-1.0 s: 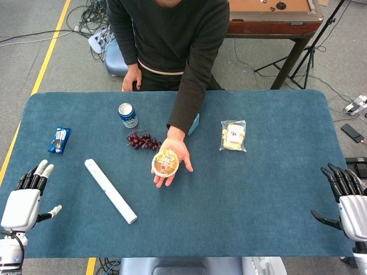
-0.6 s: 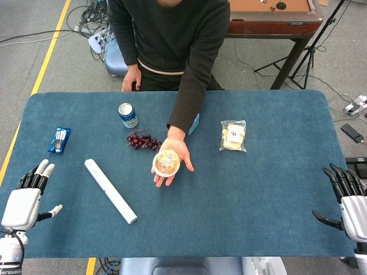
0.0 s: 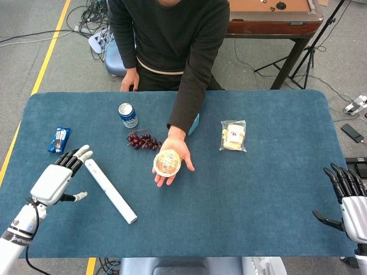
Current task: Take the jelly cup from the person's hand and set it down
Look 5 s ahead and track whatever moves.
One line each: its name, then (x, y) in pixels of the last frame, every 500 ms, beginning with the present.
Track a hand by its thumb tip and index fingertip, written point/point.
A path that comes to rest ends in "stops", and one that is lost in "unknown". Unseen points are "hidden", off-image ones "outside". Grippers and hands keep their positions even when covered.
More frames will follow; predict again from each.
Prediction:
orange jelly cup: (167, 163) (167, 163) (167, 162) (167, 162) (168, 161) (156, 157) (137, 148) (123, 146) (120, 147) (117, 150) (116, 151)
left robot hand: (87, 194)/(92, 152) (123, 182)/(142, 144) (151, 180)/(176, 148) (162, 178)/(189, 147) (163, 178)/(184, 154) (157, 172)/(171, 147) (139, 163)/(150, 138) (126, 160)/(133, 137) (123, 160)/(129, 138) (122, 161)/(131, 132) (108, 157)/(116, 122)
right robot hand: (313, 211)/(324, 168) (315, 212)/(326, 168) (317, 213)/(327, 170) (320, 215)/(333, 171) (322, 216)/(336, 172) (320, 215)/(333, 172) (317, 214)/(329, 170) (318, 215)/(330, 171) (319, 215)/(332, 172) stops
human hand on the left: (135, 91)/(126, 95) (127, 85)/(123, 87) (128, 89)/(125, 91) stops

